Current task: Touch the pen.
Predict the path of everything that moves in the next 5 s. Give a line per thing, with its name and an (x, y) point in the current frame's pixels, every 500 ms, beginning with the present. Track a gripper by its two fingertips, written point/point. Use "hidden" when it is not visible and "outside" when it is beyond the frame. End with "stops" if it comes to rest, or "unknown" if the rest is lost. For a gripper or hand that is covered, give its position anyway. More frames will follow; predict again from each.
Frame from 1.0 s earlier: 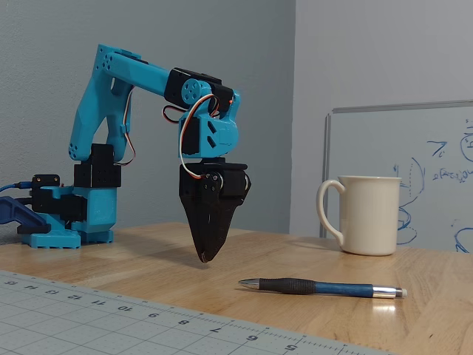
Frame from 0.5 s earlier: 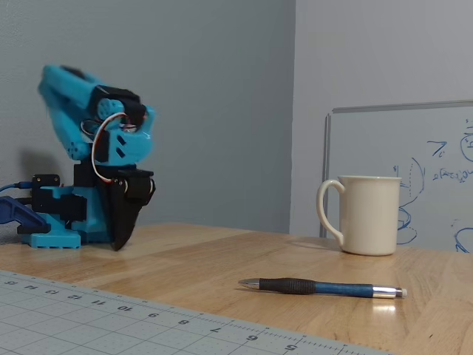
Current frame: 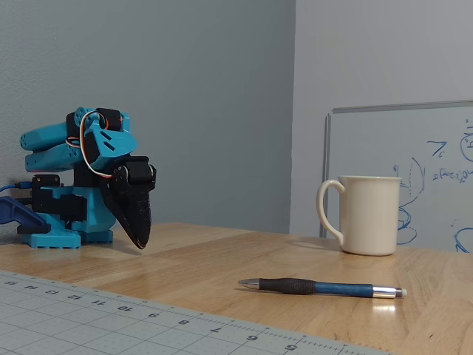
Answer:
black robot gripper: (141, 248)/(143, 247) (142, 247)/(144, 246) (142, 247)/(144, 245) (142, 246)/(144, 245) (144, 242)/(146, 240) (152, 219)/(155, 217) (161, 196)/(164, 194) (194, 186)/(197, 183) (256, 198)/(260, 194) (292, 223)/(296, 220) (294, 259)/(299, 256)

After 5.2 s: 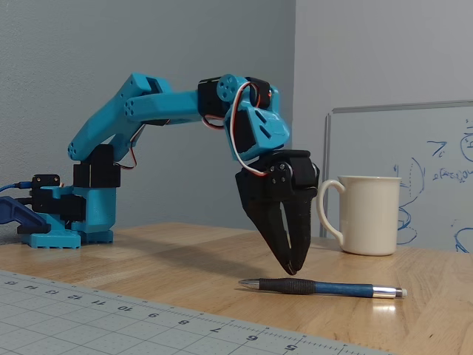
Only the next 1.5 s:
blue and black pen: (322, 288) (314, 285) (309, 285) (305, 284)

